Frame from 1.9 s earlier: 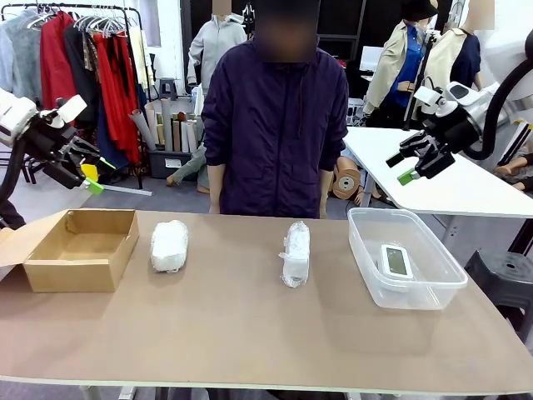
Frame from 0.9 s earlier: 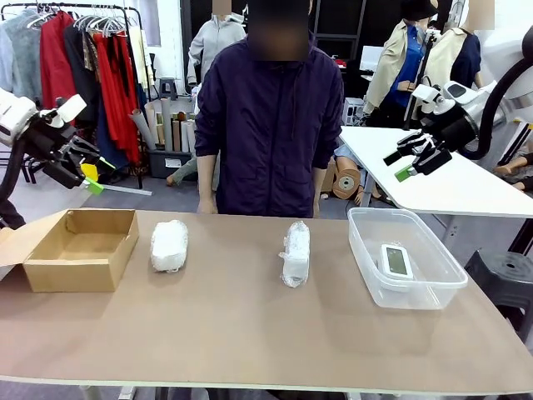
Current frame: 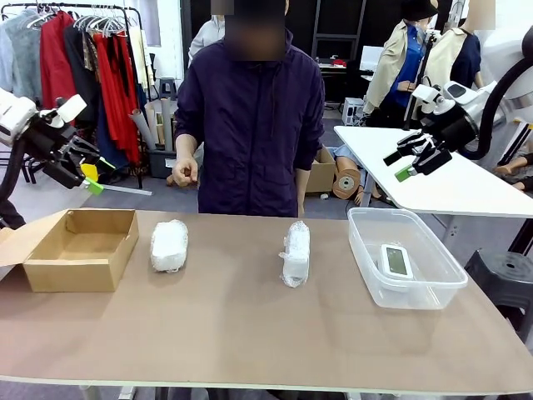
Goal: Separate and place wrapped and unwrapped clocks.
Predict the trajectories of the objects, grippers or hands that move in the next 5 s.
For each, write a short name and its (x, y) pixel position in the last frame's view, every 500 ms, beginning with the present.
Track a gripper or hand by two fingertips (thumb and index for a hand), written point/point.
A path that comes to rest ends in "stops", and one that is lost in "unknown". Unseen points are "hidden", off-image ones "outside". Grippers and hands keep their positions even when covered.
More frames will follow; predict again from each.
hand on the left: (195, 181)/(187, 182) (197, 192)/(175, 205) (198, 193)/(174, 207) (200, 191)/(175, 205) (202, 189)/(178, 204) (205, 190)/(183, 204) (205, 189)/(182, 203) (202, 189)/(179, 202) stops
robot's left gripper: (101, 191)/(113, 172) (101, 191)/(113, 172) (101, 191)/(113, 172) (101, 191)/(113, 172) (103, 192)/(114, 172) (125, 184)/(121, 169) (127, 192)/(120, 175) (130, 189)/(120, 173) (156, 195)/(131, 183) (169, 209)/(138, 205) (179, 218)/(148, 216)

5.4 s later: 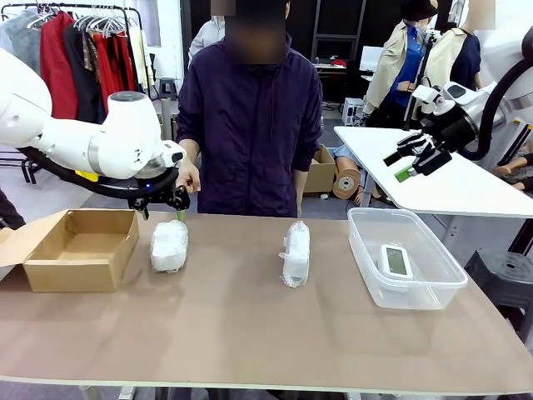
bubble-wrapped clock: (169, 246) (169, 246) (169, 246) (169, 246) (169, 246) (169, 246) (169, 247) (168, 235) (170, 215) (176, 190) (179, 179)
hand on the left: (199, 190)/(177, 201) (199, 189)/(178, 201) (200, 190)/(178, 202) (200, 191)/(178, 202) (199, 191)/(178, 202) (199, 190)/(178, 202) (202, 186)/(186, 198) (199, 201)/(189, 210) (198, 216)/(193, 224) (203, 219)/(198, 229) (207, 218)/(202, 228)
robot's left gripper: (181, 218)/(149, 217) (186, 222)/(153, 225) (184, 230)/(151, 232) (183, 233)/(151, 236) (185, 239)/(153, 242) (187, 241)/(156, 244) (184, 247)/(156, 249) (186, 243)/(159, 245) (183, 221)/(154, 219) (196, 186)/(165, 183) (199, 181)/(168, 176)

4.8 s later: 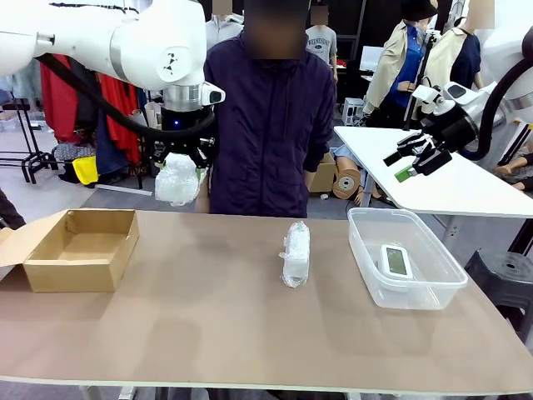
bubble-wrapped clock: (179, 178) (180, 179) (180, 180) (180, 180) (178, 177) (151, 155) (101, 159) (51, 163) (48, 173) (46, 183) (53, 196)
robot's left gripper: (198, 180)/(167, 175) (199, 182)/(168, 177) (199, 182)/(168, 177) (199, 182)/(168, 177) (200, 182)/(168, 178) (176, 153)/(142, 149) (119, 152)/(85, 148) (73, 169)/(36, 160) (74, 173)/(37, 164) (70, 183)/(35, 174) (73, 199)/(43, 190)

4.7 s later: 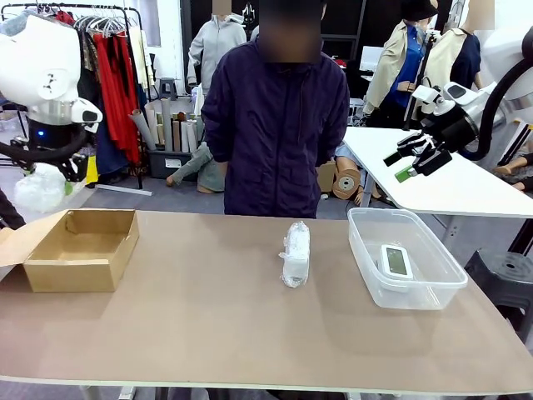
bubble-wrapped clock: (45, 188) (59, 202) (73, 216) (72, 226) (68, 234) (64, 242) (67, 242) (72, 243) stops
robot's left gripper: (66, 192)/(33, 183) (78, 201)/(48, 193) (92, 218)/(63, 214) (86, 227)/(56, 223) (85, 238)/(55, 234) (80, 247)/(51, 242) (81, 246)/(52, 241) (87, 237)/(51, 230) (92, 222)/(56, 215) (96, 219)/(60, 213) (96, 219)/(60, 213)

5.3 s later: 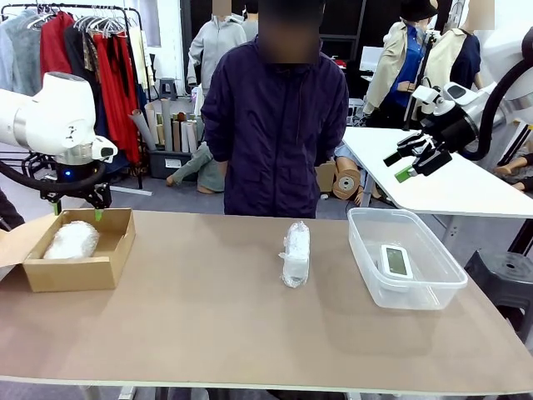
hand on the left: outside outside outside outside outside outside (213, 217)/(209, 225) (201, 221)/(196, 230) (196, 222)/(191, 231) stops
hand on the right: outside outside outside outside outside outside (308, 224)/(314, 233) (304, 219)/(312, 225) (295, 196)/(302, 200) (289, 185)/(298, 195) (288, 185)/(299, 207)
robot's left gripper: (96, 219)/(59, 213) (109, 216)/(84, 209) (108, 197)/(109, 181) (117, 186)/(130, 166) (119, 182)/(132, 163) stops

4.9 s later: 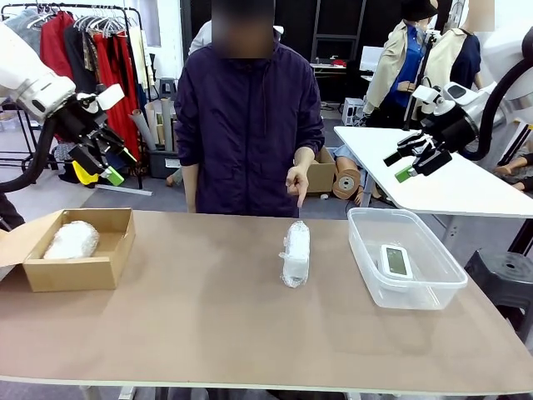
robot's left gripper: (121, 182)/(134, 164) (123, 184)/(136, 166) (169, 203)/(169, 182) (186, 216)/(181, 194) (187, 216)/(182, 193) (201, 208)/(187, 185) (233, 205)/(209, 190) (240, 204)/(215, 192) (239, 204)/(214, 192) (261, 214)/(233, 206) (293, 213)/(260, 213)

